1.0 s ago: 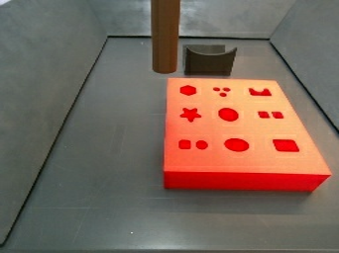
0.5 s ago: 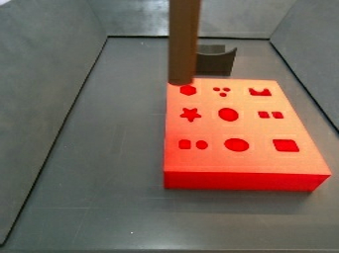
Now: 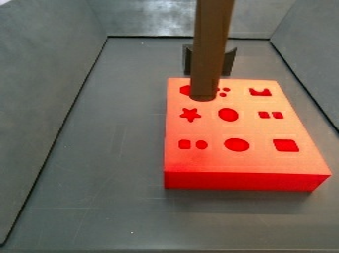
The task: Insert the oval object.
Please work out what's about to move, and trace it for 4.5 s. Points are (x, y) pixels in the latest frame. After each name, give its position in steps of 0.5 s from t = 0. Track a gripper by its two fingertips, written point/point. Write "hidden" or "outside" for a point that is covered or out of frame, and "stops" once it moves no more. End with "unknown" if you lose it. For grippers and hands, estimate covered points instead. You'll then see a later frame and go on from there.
brown oval peg: (210, 46) (228, 50) (252, 59) (264, 73) (265, 88) (260, 94) (252, 93) (247, 93) (251, 94) (256, 97)
gripper: outside outside (284, 4)/(239, 5) (309, 40)/(264, 40) (299, 62)/(260, 60) (289, 69)/(253, 67) (285, 71)/(249, 69) (271, 65)/(236, 64) (279, 67)/(244, 67) (278, 71)/(244, 71)

